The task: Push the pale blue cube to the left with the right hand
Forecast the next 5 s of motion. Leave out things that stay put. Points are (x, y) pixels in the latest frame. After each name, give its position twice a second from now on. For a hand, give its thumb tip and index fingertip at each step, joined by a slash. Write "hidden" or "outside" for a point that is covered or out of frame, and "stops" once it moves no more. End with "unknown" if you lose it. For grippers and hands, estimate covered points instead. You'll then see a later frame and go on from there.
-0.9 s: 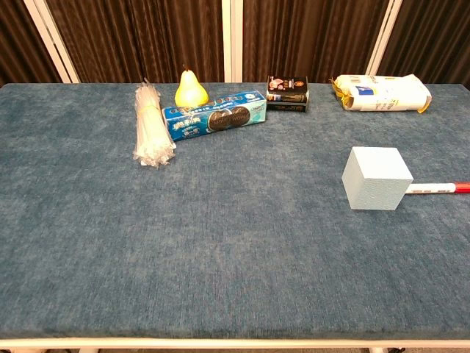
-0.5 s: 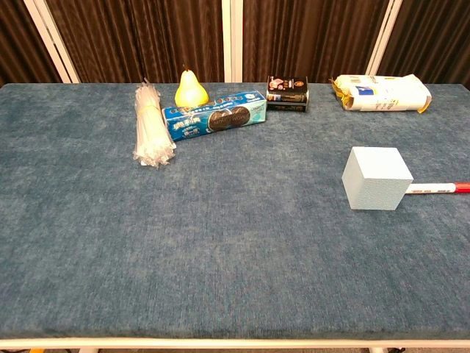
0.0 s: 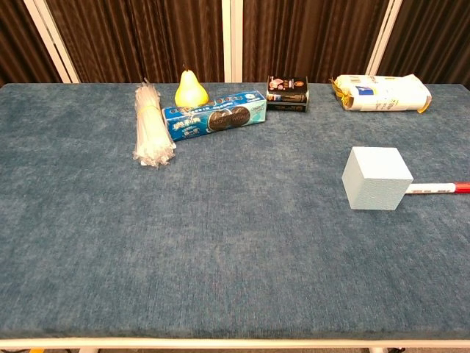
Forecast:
pale blue cube: (377, 178) (377, 178) (377, 178) (377, 178) (377, 178) (377, 178) (363, 179) (324, 183) (297, 189) (272, 194) (210, 208)
white marker with red cap: (435, 188) (435, 188) (435, 188) (435, 189) (436, 190) (441, 185) (432, 177) (386, 176) (361, 177) (344, 184) (283, 196)
right robot hand: outside outside (457, 193)/(451, 172) (447, 199)/(449, 183) (442, 198)/(448, 187) (451, 193)/(456, 183) (444, 185)/(447, 176) (391, 184)/(397, 174) (368, 184)/(373, 174) (352, 191)/(356, 181) (292, 203)/(296, 191)

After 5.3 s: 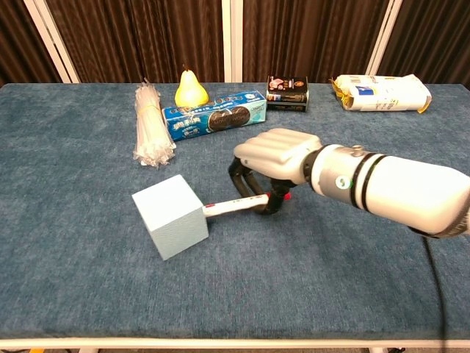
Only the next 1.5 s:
white marker with red cap: (247, 203) (313, 176) (352, 164) (349, 155)
right robot hand: (256, 210)/(261, 197) (324, 183)/(328, 173) (392, 165)/(384, 141) outside

